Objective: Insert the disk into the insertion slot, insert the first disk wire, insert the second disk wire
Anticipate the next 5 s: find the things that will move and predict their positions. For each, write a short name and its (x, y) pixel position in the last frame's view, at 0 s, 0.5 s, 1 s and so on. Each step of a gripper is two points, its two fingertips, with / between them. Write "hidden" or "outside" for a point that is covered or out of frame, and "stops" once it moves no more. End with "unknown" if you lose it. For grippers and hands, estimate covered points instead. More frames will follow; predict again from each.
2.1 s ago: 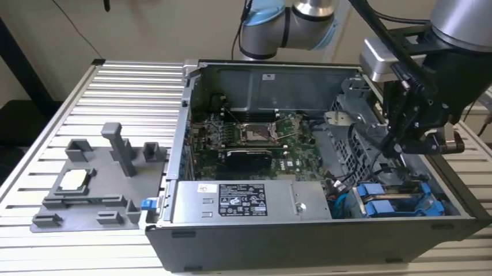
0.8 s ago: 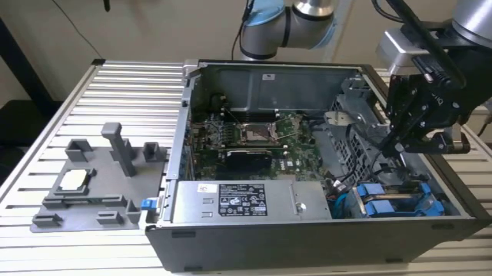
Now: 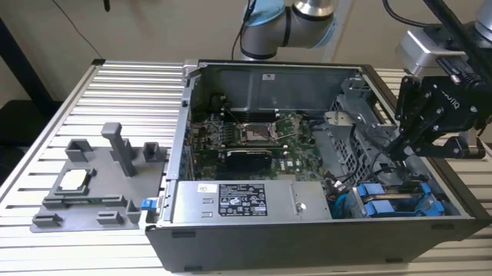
gripper: (394, 154)/(396, 158) (400, 160)/(402, 164) (403, 163)/(405, 167) (403, 164)/(405, 168) (403, 164)/(405, 168) (403, 164)/(405, 168) (403, 165)/(405, 168) (402, 167)/(404, 170) (400, 169)/(402, 173) (399, 172)/(400, 176) (397, 174)/(399, 177)

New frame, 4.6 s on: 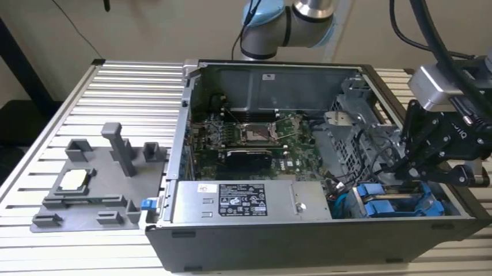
gripper: (398, 173)/(400, 176) (397, 174)/(399, 178) (396, 175)/(398, 179) (396, 177)/(397, 181) (395, 179)/(396, 182) (394, 179)/(396, 183) (394, 180)/(396, 184) (394, 181)/(396, 184) (394, 181)/(395, 185) (394, 182)/(395, 185) (392, 178)/(397, 190)

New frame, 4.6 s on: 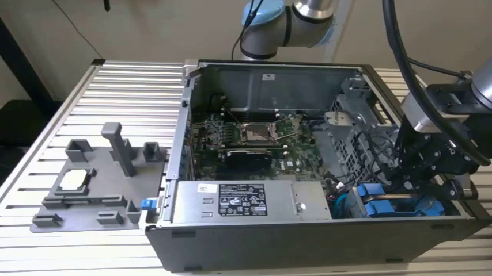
gripper: (393, 181)/(396, 187) (392, 178)/(397, 190) (392, 177)/(397, 189) (393, 174)/(399, 186) (396, 170)/(402, 182) (398, 168)/(404, 180) (402, 171)/(404, 174) (405, 169)/(405, 169) (408, 168)/(408, 168) (412, 169)/(412, 170) (419, 163)/(419, 164)

